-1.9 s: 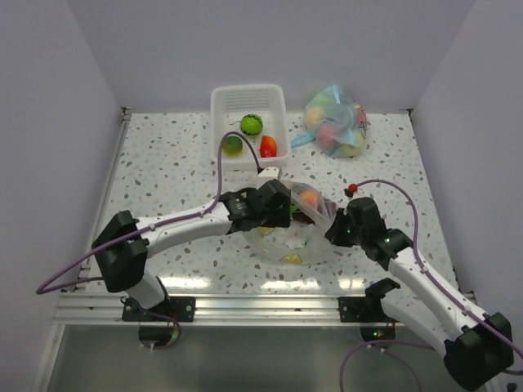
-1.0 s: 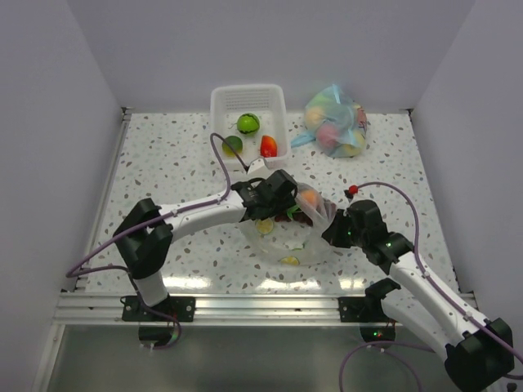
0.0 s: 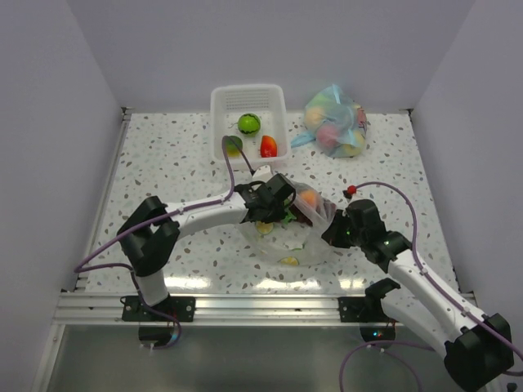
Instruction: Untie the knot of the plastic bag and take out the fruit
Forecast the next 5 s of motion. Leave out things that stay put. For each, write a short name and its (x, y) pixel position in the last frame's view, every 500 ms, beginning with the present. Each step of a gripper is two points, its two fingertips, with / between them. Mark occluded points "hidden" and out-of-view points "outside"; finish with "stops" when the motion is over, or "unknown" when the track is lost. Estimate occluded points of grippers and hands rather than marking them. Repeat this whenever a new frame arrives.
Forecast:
clear plastic bag with lemon print: (286, 223) (285, 222) (284, 221) (281, 221) (280, 220) (279, 220) (280, 219) (282, 219) (282, 220) (280, 220) (276, 220)
red dragon fruit: (282, 205) (278, 206) (283, 209) (289, 165) (242, 117) (245, 124) (246, 131) (245, 137) stops
small green striped melon: (248, 124) (248, 124) (248, 124) (248, 124) (248, 124) (259, 113) (263, 108) stops
robot's left gripper: (278, 216)/(281, 215) (269, 222)/(270, 222) (269, 229)/(270, 229) (274, 189)/(275, 189) (243, 136)/(244, 136) (235, 136)/(253, 134) (227, 122)/(256, 124) (269, 186)/(296, 199) (265, 207)/(286, 220) (235, 207)/(258, 218) (234, 199)/(261, 202)

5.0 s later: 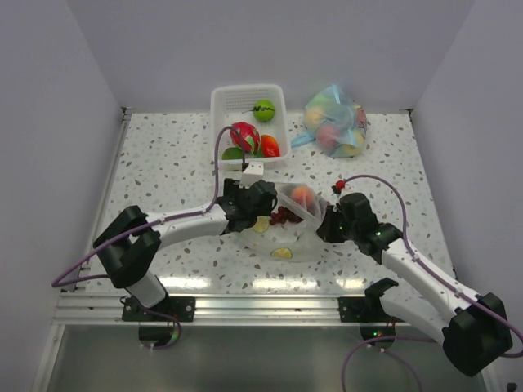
clear plastic bag with lemon print: (275, 220) (269, 221) (268, 221) (268, 221) (267, 222) (266, 222) (266, 222) (266, 223) (269, 223) (268, 224) (262, 228)
light green bumpy fruit: hidden hidden hidden hidden (256, 148) (248, 147) (240, 147) (243, 148) stops
dark purple round fruit: hidden hidden hidden hidden (276, 196) (276, 196) (276, 197) (275, 198) (273, 200) (274, 202) (266, 202)
bunch of dark red grapes: (286, 216) (278, 216) (276, 216) (277, 217) (279, 218) (279, 218) (280, 218) (281, 218) (279, 218) (278, 218) (273, 219)
robot's left gripper: (234, 198)/(262, 201) (226, 198)/(253, 194) (230, 196)/(250, 192) (244, 207)/(266, 209) (256, 196)/(279, 203) (236, 132)/(258, 131) (225, 140)/(251, 139) (234, 162)/(263, 170) (241, 218)/(267, 229) (233, 235)/(259, 243) (229, 242)/(254, 249)
robot's right gripper: (317, 232)/(317, 232) (302, 235)/(302, 235) (301, 235)/(301, 235) (308, 231)/(308, 231) (315, 232)/(315, 232) (315, 233)/(315, 233) (316, 234)/(316, 234) (319, 228)/(328, 227) (294, 200)/(321, 189) (296, 212)/(312, 203) (278, 199)/(278, 199)

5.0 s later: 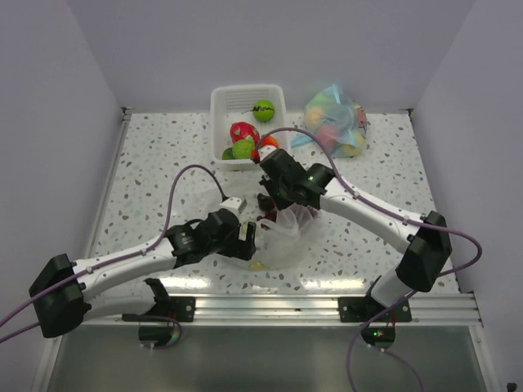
clear plastic bag with lemon print: (261, 228) (248, 230) (247, 231) (245, 233) (243, 232) (242, 230) (243, 229) (248, 226) (255, 225) stops
dark purple round fruit: (266, 202) hidden hidden hidden hidden hidden hidden hidden (246, 218) (257, 158) (265, 128)
orange-pink peach: hidden (248, 211) (254, 206) (258, 207) (259, 207) (261, 207) (261, 207) (259, 209) (261, 208) (267, 209) (268, 210)
bunch of dark red grapes: (273, 219) (261, 224) (257, 226) (252, 230) (251, 229) (253, 228) (254, 227) (258, 226) (261, 225) stops
robot's left gripper: (229, 242)/(254, 249) (228, 241)/(254, 247) (226, 230)/(251, 233) (220, 215)/(246, 215) (214, 214)/(240, 213) (223, 211)/(245, 209) (222, 210)/(242, 209) (230, 224)/(249, 227) (237, 222)/(255, 230) (240, 154)/(261, 158) (252, 122)/(272, 122)
robot's right gripper: (278, 199)/(278, 199) (282, 214)/(282, 214) (280, 220)/(280, 220) (270, 225)/(270, 225) (274, 232)/(274, 232) (273, 234)/(273, 234) (276, 233)/(276, 233) (284, 218)/(284, 218) (297, 217)/(297, 217) (305, 230)/(305, 230) (302, 233)/(302, 233)

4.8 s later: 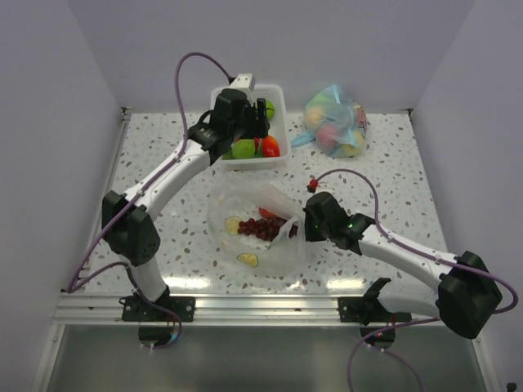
dark purple round fruit: (260, 121) (273, 138) (272, 146) stops
orange-pink peach: (268, 210) (268, 210) (269, 210) (271, 212) (272, 211) (274, 208) (272, 204) (265, 206) (257, 207) (245, 152) hidden
red-orange mango: (270, 146) (270, 146) (266, 137) (265, 131) stops
robot's left gripper: (247, 125)/(268, 126) (247, 123)/(273, 124) (242, 133)/(271, 140) (246, 207)/(270, 216) (251, 217)/(275, 221) (255, 210)/(279, 212) (263, 206)/(283, 207) (251, 206)/(268, 207) (247, 210)/(263, 215) (237, 161)/(256, 164) (219, 119)/(236, 116)
robot's right gripper: (303, 232)/(303, 232) (302, 234)/(302, 234) (301, 229)/(301, 229) (301, 227)/(301, 227) (301, 235)/(301, 235) (297, 237)/(297, 237) (292, 230)/(292, 230) (296, 225)/(296, 225) (296, 219)/(296, 219) (301, 231)/(301, 231) (301, 232)/(301, 232)

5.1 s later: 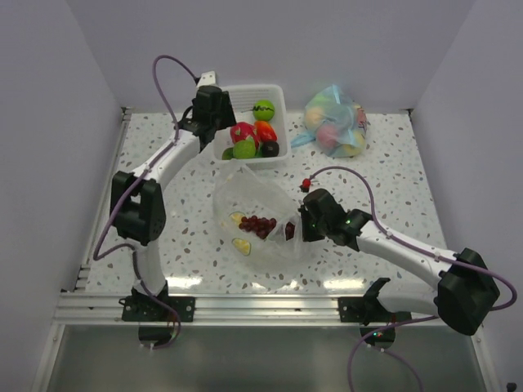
clear plastic bag with lemon print: (259, 219) (259, 219) (258, 219) (258, 220) (258, 229) (256, 231) (257, 230) (258, 229) (257, 229) (260, 229) (261, 229)
orange-pink peach: hidden (226, 125) (232, 116) (235, 118) (233, 118) stops
bunch of dark red grapes: (263, 226) (263, 226) (262, 226) (266, 226) (274, 229) (272, 230) (273, 230) (275, 231) (273, 230) (262, 232) (266, 201)
robot's left gripper: (215, 120)/(232, 117) (210, 118)/(236, 113) (217, 128)/(245, 128) (253, 214)/(269, 222) (237, 267)/(249, 276) (241, 232)/(263, 245) (252, 221)/(269, 240) (260, 221)/(272, 239) (263, 231)/(263, 232) (253, 229)/(253, 230) (254, 200)/(255, 200)

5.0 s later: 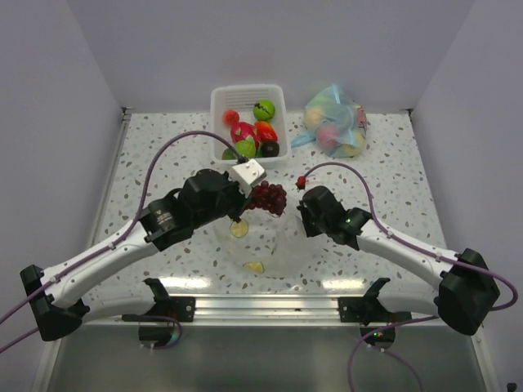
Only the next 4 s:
clear plastic bag with lemon print: (261, 229) (261, 228) (260, 228) (260, 228) (261, 227) (267, 229) (274, 228) stops
bunch of dark red grapes: (266, 198) (263, 121) (248, 101) (242, 114) stops
robot's left gripper: (255, 196)/(255, 197) (249, 118)/(250, 119) (240, 82)/(241, 82) (225, 86)/(253, 88) (178, 94)/(213, 91) (126, 174)/(161, 164) (91, 189)/(127, 175) (74, 195)/(111, 181) (84, 198)/(120, 184)
robot's right gripper: (304, 224)/(304, 224) (305, 227)/(305, 227) (303, 225)/(303, 225) (304, 227)/(304, 227) (308, 215)/(308, 215) (300, 228)/(315, 218) (329, 198)/(361, 191) (385, 195)/(421, 197) (391, 202)/(426, 205)

